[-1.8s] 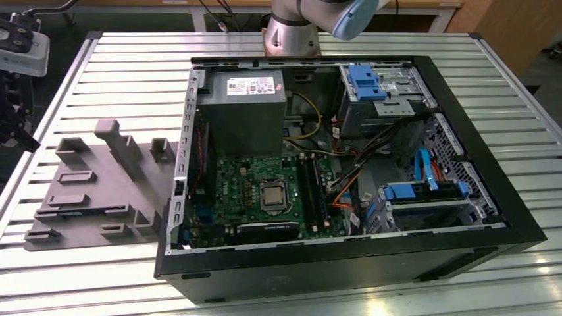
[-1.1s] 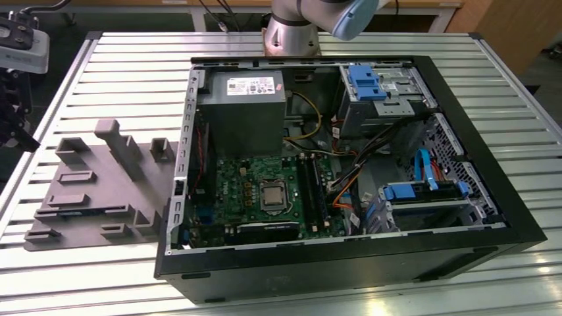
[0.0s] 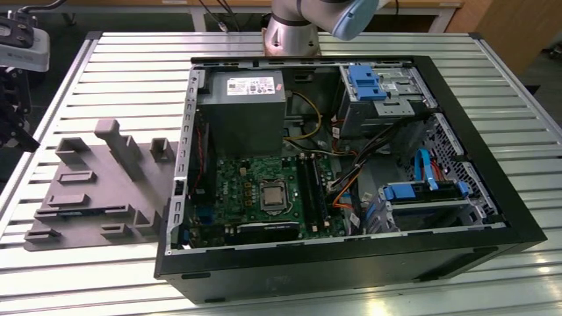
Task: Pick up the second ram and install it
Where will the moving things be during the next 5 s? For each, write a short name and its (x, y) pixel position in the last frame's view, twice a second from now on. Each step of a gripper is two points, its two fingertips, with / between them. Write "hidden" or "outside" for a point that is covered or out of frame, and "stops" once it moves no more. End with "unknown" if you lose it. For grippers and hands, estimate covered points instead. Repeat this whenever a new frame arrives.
gripper: (32, 150)/(31, 150) (32, 151)/(32, 151) (33, 152)/(33, 152) (34, 152)/(34, 153) (35, 153)/(34, 153) (35, 153)/(35, 154) (36, 154)/(36, 155) (37, 155)/(37, 156) (39, 157)/(39, 157) stops

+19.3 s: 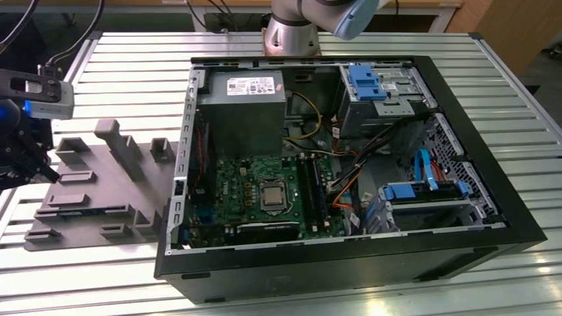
gripper: (52, 181)/(52, 181) (53, 182)/(53, 182) (53, 183)/(53, 183) (53, 185)/(53, 185) (54, 186)/(54, 186) (55, 187)/(54, 188) (55, 189)/(55, 189) (55, 190)/(55, 190) stops

